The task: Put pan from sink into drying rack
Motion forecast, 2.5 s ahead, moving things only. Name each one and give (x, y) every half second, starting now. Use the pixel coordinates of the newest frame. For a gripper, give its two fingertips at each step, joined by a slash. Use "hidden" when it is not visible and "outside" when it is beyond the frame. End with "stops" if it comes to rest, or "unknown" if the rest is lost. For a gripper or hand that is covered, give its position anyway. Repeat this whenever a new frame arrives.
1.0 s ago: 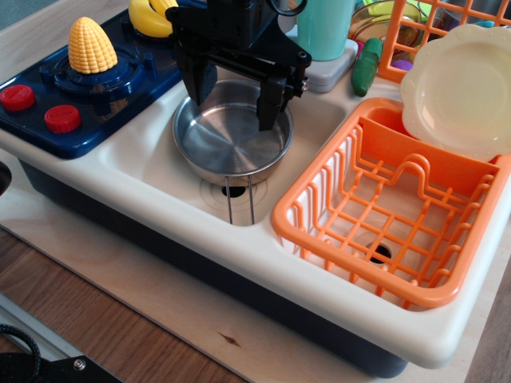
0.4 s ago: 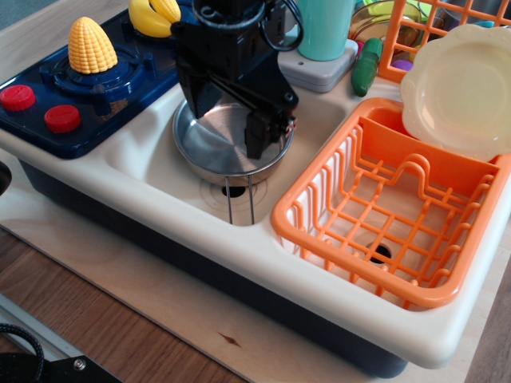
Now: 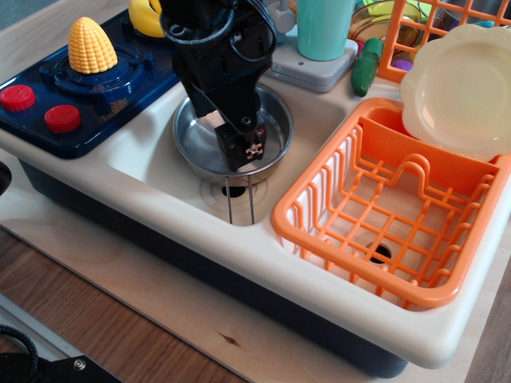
steel pan with wire handle: (234, 136) (234, 136) (234, 136) (217, 118) (200, 101) (183, 83)
black robot gripper: (206, 121)/(233, 170) (215, 147)/(217, 201) (217, 161)/(208, 207) (207, 153)/(199, 188) (196, 144)/(191, 170) (186, 136)/(182, 151)

